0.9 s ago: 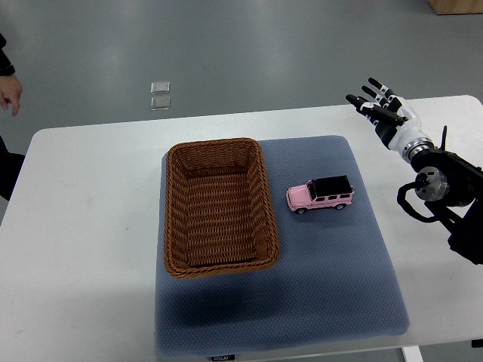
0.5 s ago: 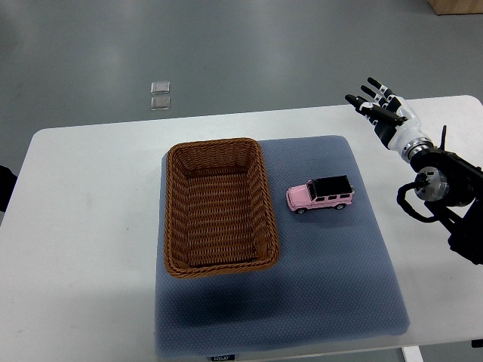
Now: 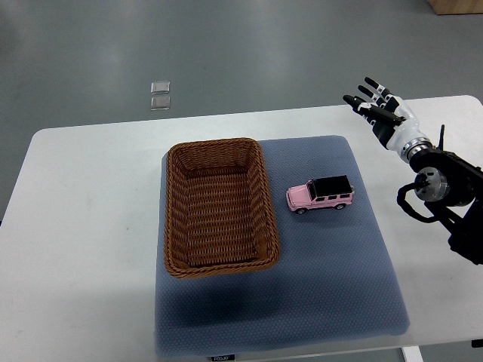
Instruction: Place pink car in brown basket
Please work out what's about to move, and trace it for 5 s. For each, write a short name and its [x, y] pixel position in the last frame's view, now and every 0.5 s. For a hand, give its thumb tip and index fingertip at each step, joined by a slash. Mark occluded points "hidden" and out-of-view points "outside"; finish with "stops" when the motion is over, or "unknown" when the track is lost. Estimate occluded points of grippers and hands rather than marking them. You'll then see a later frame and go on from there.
pink toy car: [320, 195] [320, 195] [320, 195] [320, 195] [320, 195] [320, 195] [319, 189] [313, 163] [292, 147] [227, 178] [226, 192]
black and white robot hand: [344, 97]/[366, 78] [342, 97]/[362, 77] [330, 122]/[337, 88] [318, 147]/[313, 99] [327, 195]/[296, 150] [328, 213]/[299, 170] [334, 210]/[312, 172] [327, 180]/[312, 144] [307, 160]/[296, 125] [246, 188]/[224, 154] [248, 195]/[220, 163]

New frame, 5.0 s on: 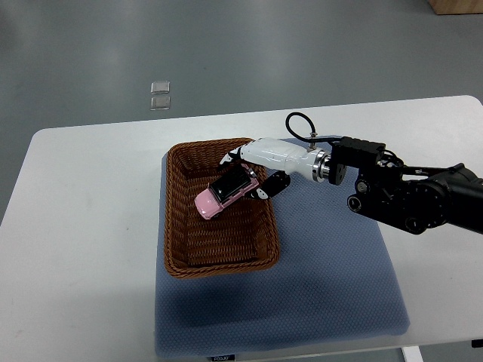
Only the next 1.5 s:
black and white robot hand: [248, 195]/[220, 164] [247, 166]/[225, 115] [294, 111]/[307, 73] [331, 102]/[354, 82]

